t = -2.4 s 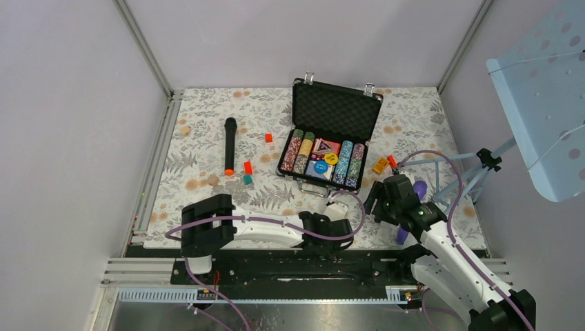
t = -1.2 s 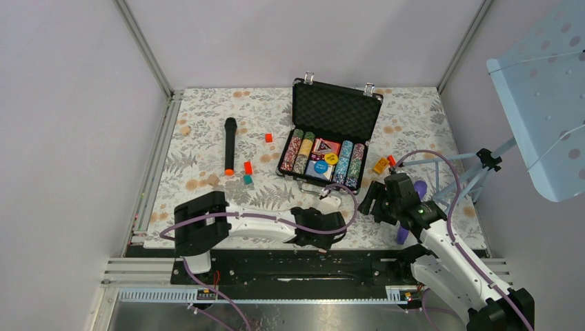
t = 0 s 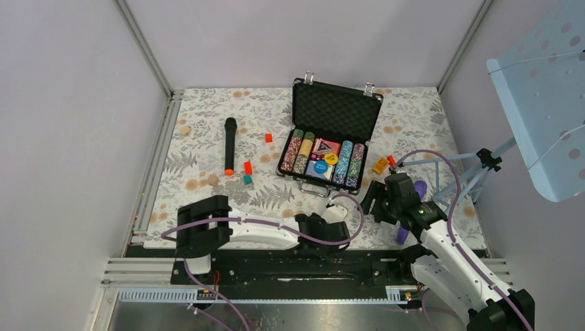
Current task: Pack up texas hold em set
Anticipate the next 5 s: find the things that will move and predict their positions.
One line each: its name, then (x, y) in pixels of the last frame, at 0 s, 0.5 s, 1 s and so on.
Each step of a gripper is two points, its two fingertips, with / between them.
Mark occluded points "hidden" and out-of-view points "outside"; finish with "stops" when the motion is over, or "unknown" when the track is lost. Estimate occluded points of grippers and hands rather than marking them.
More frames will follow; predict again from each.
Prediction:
robot's left gripper: (313, 240)/(329, 250) (309, 232)/(324, 240) (301, 226)/(318, 234) (305, 237)/(322, 246) (306, 236)/(319, 243) (308, 236)/(317, 241) (306, 233)/(315, 238) (304, 231)/(312, 235) (289, 218)/(302, 222) (242, 204)/(264, 202) (238, 204)/(255, 201)
robot's right gripper: (358, 207)/(375, 213) (357, 208)/(374, 214) (357, 208)/(374, 214) (357, 209)/(374, 214) (357, 208)/(374, 214) (357, 208)/(373, 213) (351, 212)/(368, 216) (343, 211)/(358, 215) (339, 211)/(354, 214) stops

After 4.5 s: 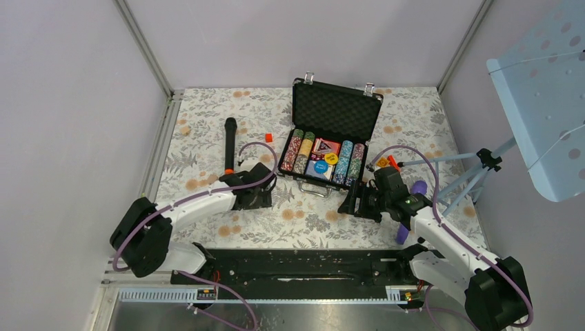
robot's left gripper: (242, 204)/(263, 202) (238, 204)/(255, 201) (243, 200)/(256, 198) (253, 202)/(263, 201) (264, 209)/(280, 208) (257, 212)/(273, 210) (260, 214)/(275, 214) (261, 216)/(275, 215) (260, 219)/(273, 218) stops

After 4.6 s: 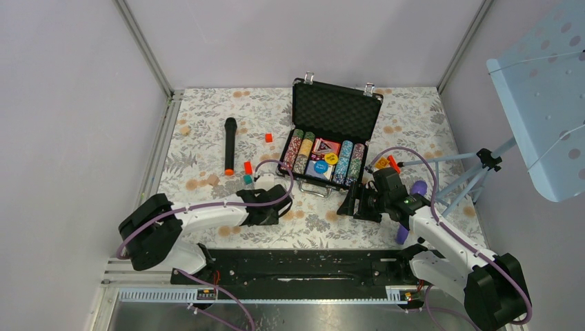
robot's left gripper: (262, 218)/(272, 218) (261, 219)/(269, 219) (246, 219)/(264, 218) (252, 218)/(263, 217) (264, 220)/(276, 220) stops

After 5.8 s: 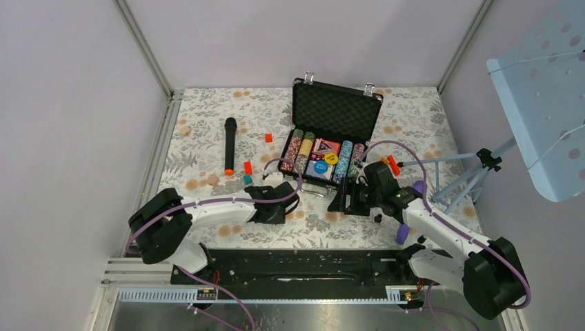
robot's left gripper: (269, 217)/(279, 218) (269, 217)/(278, 217) (270, 214)/(280, 215) (275, 208)/(284, 209) (287, 206)/(297, 208) stops
robot's right gripper: (328, 209)/(343, 212) (328, 209)/(343, 212) (328, 209)/(343, 212) (320, 208)/(334, 211) (303, 197)/(315, 201) (297, 195)/(306, 199) (296, 198)/(302, 202) (296, 199)/(301, 202) stops

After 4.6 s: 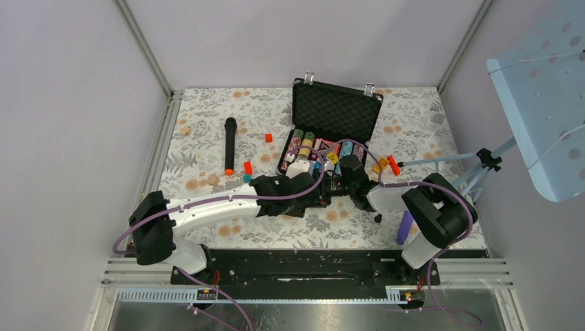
robot's left gripper: (290, 205)/(300, 207) (291, 204)/(301, 207) (291, 204)/(301, 206) (291, 202)/(300, 204) (233, 189)/(251, 183) (208, 198)/(224, 186) (207, 198)/(220, 188) (211, 192)/(220, 186) (220, 191)/(229, 186) (251, 191)/(261, 188) (277, 200)/(287, 198)
robot's right gripper: (294, 202)/(298, 205) (294, 202)/(297, 205) (294, 203)/(296, 205) (294, 205)/(294, 205) (299, 202)/(300, 203) (303, 205)/(305, 205) (304, 206)/(306, 207) (303, 206)/(305, 206) (303, 206)/(305, 206) (306, 206)/(307, 206) (325, 194)/(327, 195)

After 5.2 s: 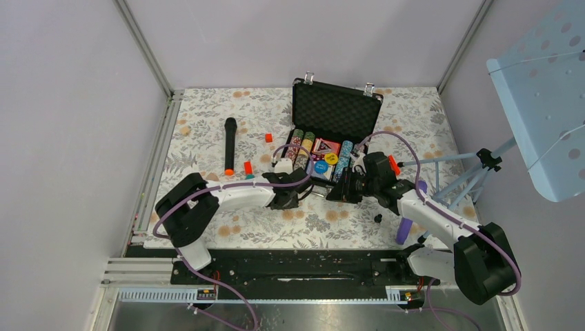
robot's left gripper: (280, 203)/(290, 202) (281, 202)/(292, 202) (301, 169)/(312, 169) (275, 199)/(291, 198) (284, 196)/(301, 195) (285, 198)/(300, 198) (287, 200)/(299, 200) (288, 201)/(298, 201) (289, 196)/(299, 196) (283, 198)/(296, 198) (285, 200)/(296, 199)
robot's right gripper: (327, 197)/(329, 197) (329, 196)/(331, 197) (338, 194)/(340, 195) (344, 195)/(346, 196) stops

